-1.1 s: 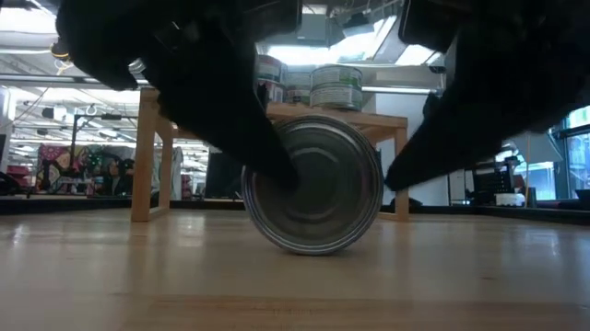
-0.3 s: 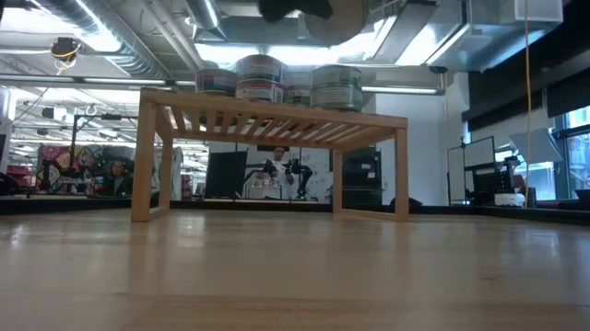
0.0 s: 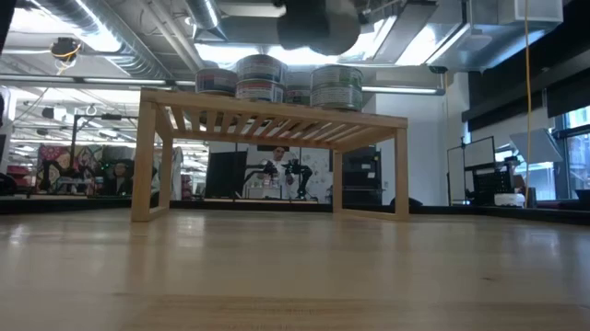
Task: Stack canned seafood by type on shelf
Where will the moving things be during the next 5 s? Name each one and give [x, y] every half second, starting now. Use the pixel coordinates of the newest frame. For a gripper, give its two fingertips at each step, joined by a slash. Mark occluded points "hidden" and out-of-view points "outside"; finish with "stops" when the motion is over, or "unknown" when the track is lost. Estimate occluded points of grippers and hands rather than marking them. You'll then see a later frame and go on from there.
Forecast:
green-labeled seafood can: [333, 29] [336, 41] [338, 46] [336, 49] [332, 52] [331, 56] [335, 58] stops
robot's left gripper: [325, 17]/[328, 30] [328, 32]/[331, 44] [330, 41]/[332, 53] [329, 42]/[331, 55] [329, 42]/[331, 55] [331, 34]/[335, 55] [333, 30]/[336, 52] [330, 20]/[335, 43] outside outside [137, 38]/[136, 23]
robot's right gripper: outside [352, 7]/[358, 11] [342, 1]/[346, 5] [332, 23]/[337, 26] [331, 28]/[336, 30] [331, 28]/[336, 31] [332, 30]/[338, 32] [333, 29]/[339, 31] outside/[377, 2] outside/[421, 0] [446, 43]/[445, 48]

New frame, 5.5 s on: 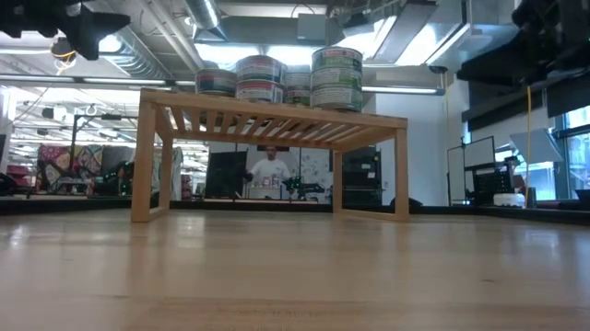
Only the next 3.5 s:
robot's left gripper: [130, 17]/outside [148, 43]/[136, 29] [160, 84]/[148, 73] stops
robot's right gripper: [460, 68]/[455, 75] [464, 80]/[461, 87] [451, 108]/[448, 114] stops

